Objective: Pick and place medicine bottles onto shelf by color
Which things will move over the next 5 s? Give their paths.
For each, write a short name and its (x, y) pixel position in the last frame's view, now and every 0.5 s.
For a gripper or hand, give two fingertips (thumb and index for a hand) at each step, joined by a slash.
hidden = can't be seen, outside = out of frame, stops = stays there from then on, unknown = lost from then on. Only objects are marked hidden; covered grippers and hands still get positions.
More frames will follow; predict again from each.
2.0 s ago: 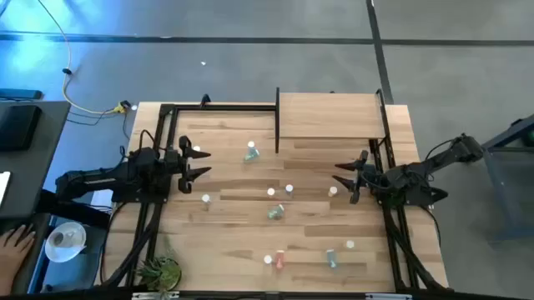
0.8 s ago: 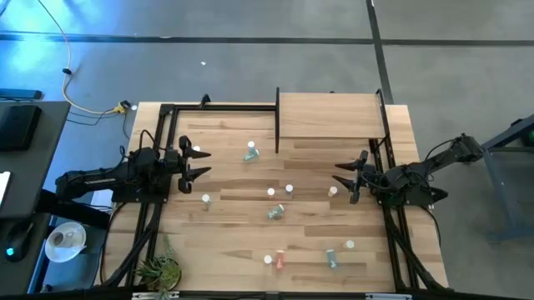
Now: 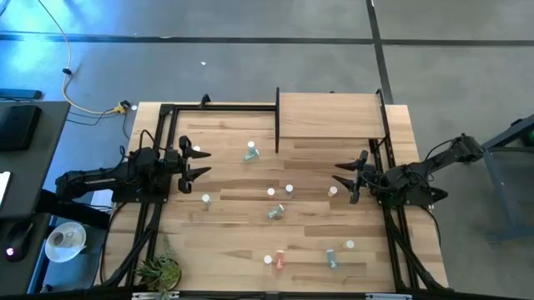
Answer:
robot's left gripper: (211, 156)/(212, 168) (211, 156)/(212, 168) (211, 156)/(212, 168) (209, 152)/(210, 164) (208, 135)/(211, 147) (231, 129)/(235, 139) (241, 133)/(245, 143) (249, 138)/(253, 147) stops

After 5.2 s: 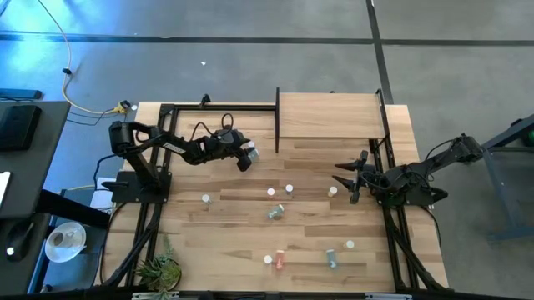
blue medicine bottle with white cap: (252, 148) (254, 126) (257, 104) (272, 94) (292, 93) (290, 99) stops
robot's left gripper: (250, 142)/(254, 148) (252, 143)/(255, 148) (254, 105)/(257, 110) (278, 77)/(281, 83) (293, 89)/(296, 95) (289, 94)/(292, 99) (289, 97)/(292, 102) (288, 96)/(292, 102) (290, 87)/(296, 96) (280, 84)/(285, 94) (279, 121)/(282, 131)

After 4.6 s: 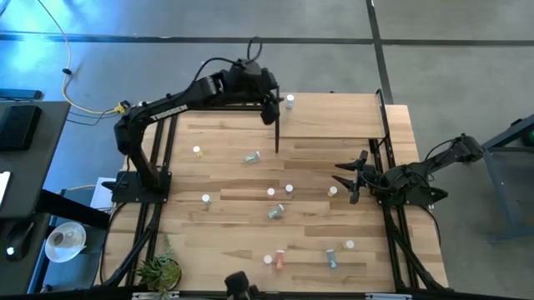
robot's left gripper: (279, 91)/(283, 101) (277, 127)/(280, 137) (275, 149)/(278, 160) (275, 165)/(277, 176) (275, 173)/(276, 185) (274, 164)/(276, 175) stops
robot's right gripper: (332, 176)/(334, 166) (332, 176)/(334, 166) (332, 176)/(334, 166) (332, 176)/(334, 166) (332, 176)/(334, 166) (334, 171)/(337, 161) (341, 169)/(344, 159) (336, 183)/(338, 174) (333, 190)/(336, 181) (332, 193)/(335, 184) (330, 194)/(333, 185)

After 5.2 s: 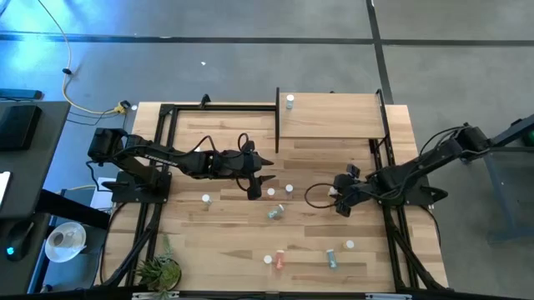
yellow medicine bottle with white cap: (332, 192) (331, 192) (323, 184) (316, 155) (335, 117) (353, 98) hidden hidden hidden hidden hidden
robot's right gripper: (329, 195)/(332, 186) (330, 194)/(331, 189) (321, 189)/(322, 184) (311, 158)/(313, 152) (332, 112)/(336, 108) (350, 103)/(355, 100) (361, 101)/(367, 99) (361, 103)/(366, 102) stops

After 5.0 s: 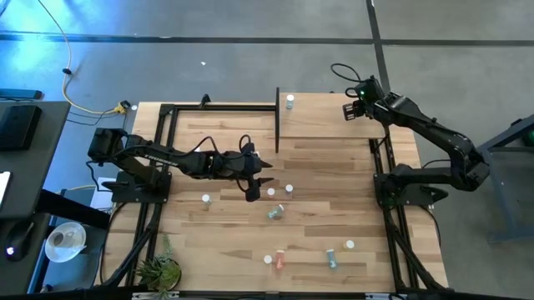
robot's left gripper: (272, 167)/(274, 179) (272, 167)/(274, 179) (272, 167)/(274, 179) (271, 168)/(273, 179) (270, 176)/(271, 187) (269, 187)/(269, 198) (270, 186)/(271, 197) stops
robot's right gripper: (358, 105)/(367, 103) (359, 103)/(368, 101) (359, 101)/(368, 99) (361, 93)/(370, 92) (351, 108)/(359, 104) (342, 124)/(349, 119) (341, 126)/(348, 120) stops

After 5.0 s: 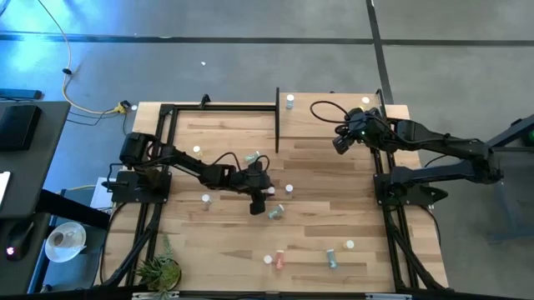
red medicine bottle with white cap: (271, 193) (275, 193) (294, 162) (297, 117) (298, 74) (308, 86) (303, 113) (310, 133) (320, 133) stops
human hand: outside outside outside outside (259, 291)/(255, 280) (276, 282)/(272, 272) (276, 292)/(270, 285) outside outside outside outside
robot's left gripper: (273, 188)/(274, 195) (277, 188)/(277, 195) (296, 159)/(296, 165) (303, 95)/(305, 103) (299, 67)/(302, 74) (310, 81)/(312, 88) (305, 107)/(305, 114) (315, 131)/(313, 138) (325, 130)/(323, 138) stops
robot's right gripper: (338, 128)/(345, 122) (342, 128)/(349, 123) (347, 126)/(354, 121) (348, 126)/(355, 120) (348, 126)/(355, 120) (348, 126)/(355, 120) (337, 127)/(342, 121) (325, 138)/(328, 129) (326, 144)/(326, 134) (324, 141)/(325, 131) (324, 139)/(325, 133)

